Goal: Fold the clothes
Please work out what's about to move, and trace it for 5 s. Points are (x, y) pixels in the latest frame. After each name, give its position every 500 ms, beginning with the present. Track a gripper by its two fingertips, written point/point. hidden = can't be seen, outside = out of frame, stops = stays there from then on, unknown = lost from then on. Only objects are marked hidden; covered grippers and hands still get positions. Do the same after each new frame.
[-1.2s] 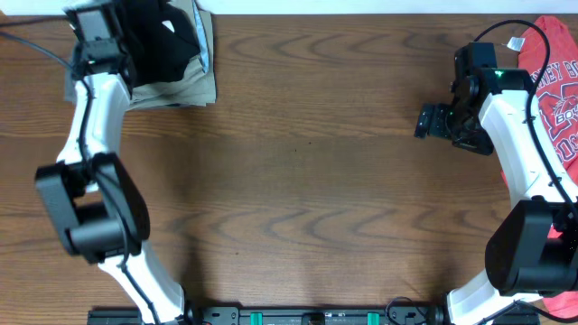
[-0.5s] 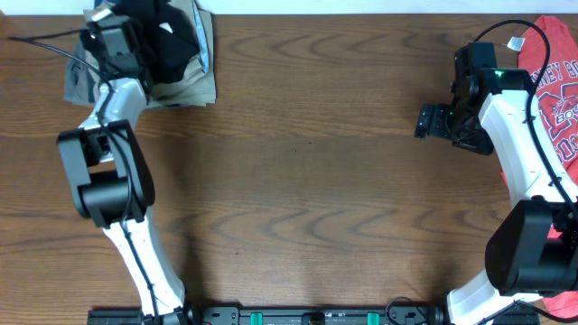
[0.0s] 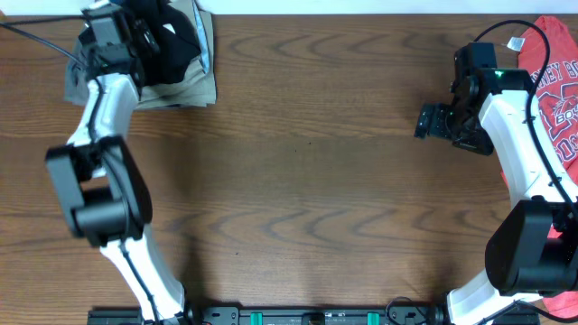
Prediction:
robot's left gripper: (94, 40)/(134, 23) (75, 59)/(130, 40) (116, 185)/(173, 169) (123, 229)/(180, 215) (128, 245)/(185, 231) (151, 208)/(202, 210) (165, 190)/(210, 192) (150, 187)/(195, 183) stops

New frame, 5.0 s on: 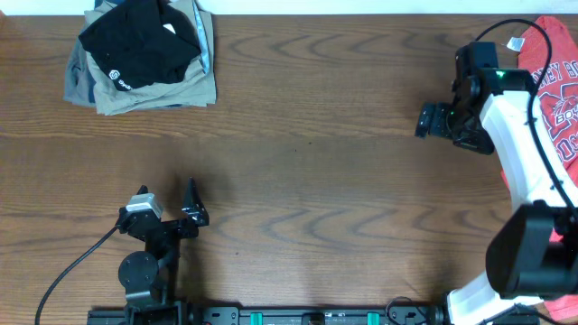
robot's right gripper: (424, 133)/(468, 146) (447, 113)/(501, 128) (485, 153)/(545, 168) (449, 184)/(498, 187) (436, 172)/(477, 175) (438, 175)/(477, 186) (433, 178)/(477, 183) stops

